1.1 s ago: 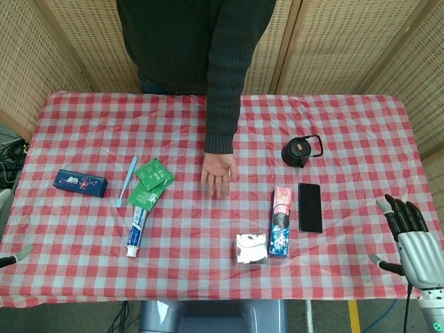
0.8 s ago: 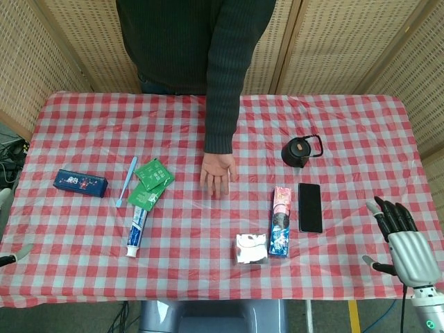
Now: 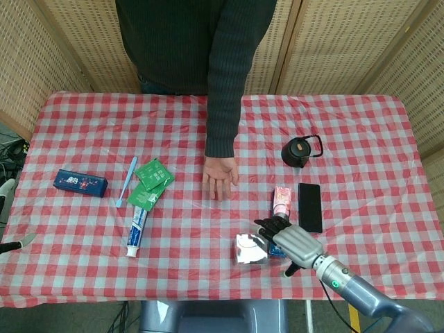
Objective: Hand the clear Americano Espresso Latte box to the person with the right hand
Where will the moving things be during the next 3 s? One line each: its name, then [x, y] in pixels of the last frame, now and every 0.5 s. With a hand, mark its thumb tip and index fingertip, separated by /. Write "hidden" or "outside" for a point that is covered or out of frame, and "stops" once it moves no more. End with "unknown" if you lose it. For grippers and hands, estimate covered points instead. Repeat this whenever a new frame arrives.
clear plastic coffee box: [251, 249] [250, 251] [228, 215] [224, 192] [228, 186] stops
left robot hand: [35, 234]/[14, 180] [36, 231]/[16, 178] [35, 230]/[15, 176] [35, 229]/[14, 176] [34, 230]/[13, 176] [38, 235]/[18, 181] [41, 242]/[21, 187]
right robot hand: [282, 275]/[255, 230] [254, 272]/[230, 237] [231, 235]/[218, 202] [223, 209]/[211, 172] [237, 199]/[222, 144] [296, 198]/[287, 139] [352, 212]/[349, 160]

